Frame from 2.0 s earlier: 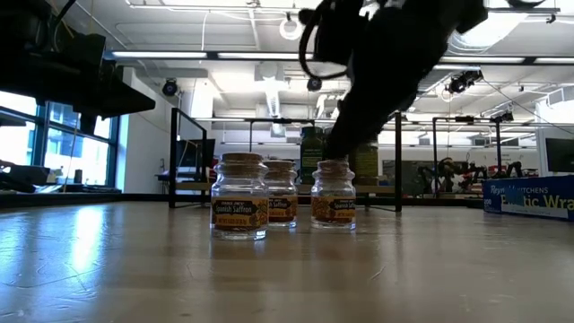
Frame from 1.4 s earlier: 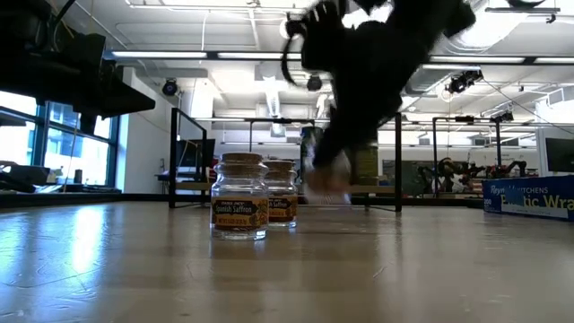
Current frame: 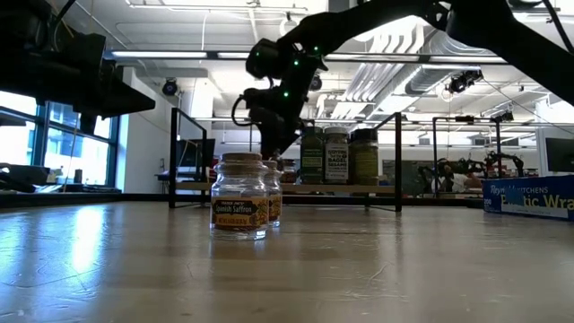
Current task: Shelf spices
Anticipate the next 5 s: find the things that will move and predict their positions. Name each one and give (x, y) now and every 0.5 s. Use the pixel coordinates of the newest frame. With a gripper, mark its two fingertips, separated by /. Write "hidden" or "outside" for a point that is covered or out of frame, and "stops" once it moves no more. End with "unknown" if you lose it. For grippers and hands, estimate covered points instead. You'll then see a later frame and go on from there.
glass saffron jar: (272, 169) (272, 170) (272, 170) (275, 170) (282, 170) stops
robot's left gripper: (154, 104)/(155, 104) (154, 104)/(155, 104) (154, 104)/(155, 104) (154, 104)/(155, 104) (154, 104)/(155, 104) (154, 104)/(155, 104) (154, 104)/(155, 104) (154, 104)/(155, 104) (153, 46)/(153, 46) (166, 61)/(166, 60) (216, 97)/(213, 92)
robot's right gripper: (262, 162)/(270, 161) (265, 163)/(274, 161) (246, 128)/(255, 128) (255, 159)/(258, 159) (265, 162)/(269, 161) (269, 162)/(273, 160) (264, 130)/(267, 130) (321, 20)/(324, 24) outside stops

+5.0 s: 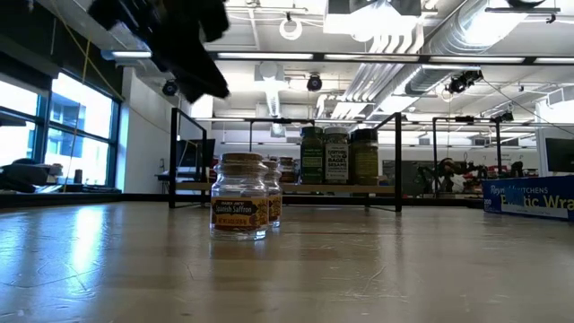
glass saffron jar: (262, 195) (262, 195) (254, 184) (254, 169) (275, 152) (278, 167) (284, 168) stops
robot's left gripper: (216, 97)/(213, 92) (270, 159)/(236, 148) (257, 195)/(229, 199) (244, 156)/(233, 155) (270, 160)/(275, 159) (274, 160)/(282, 160) (272, 146)/(280, 146) (273, 159)/(274, 158) (283, 170)/(283, 170) (287, 163)/(287, 163) (286, 129)/(286, 129)

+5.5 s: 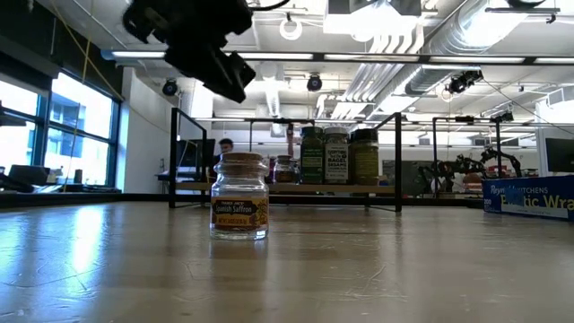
glass saffron jar: (239, 196) (240, 194) (241, 192) (257, 159) (277, 153) (286, 167) stops
robot's left gripper: (232, 105)/(219, 97) (240, 172)/(176, 162) (247, 216)/(201, 216) (256, 145)/(248, 142) (280, 149)/(285, 147) (286, 159)/(294, 157) (262, 108)/(270, 99) (216, 15)/outside (185, 5)/outside (181, 9)/outside (179, 11)/outside
robot's right gripper: outside outside outside outside outside outside outside outside outside outside (488, 4)/(488, 4)

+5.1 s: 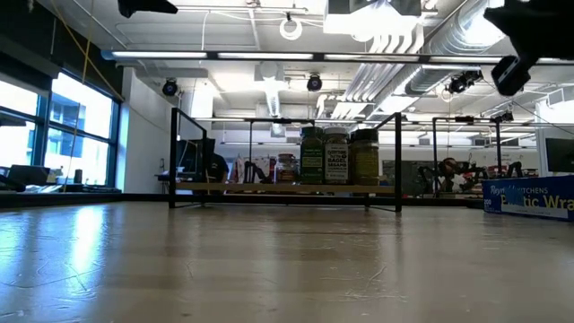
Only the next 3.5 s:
robot's left gripper: (179, 11)/outside (179, 11)/outside outside (142, 35)/(130, 8) (157, 57)/(140, 36) (157, 93)/(143, 78) (158, 98)/(144, 83) (158, 98)/(144, 83)
robot's right gripper: (485, 12)/(485, 12) (464, 67)/(464, 67) (453, 80)/(453, 80) stops

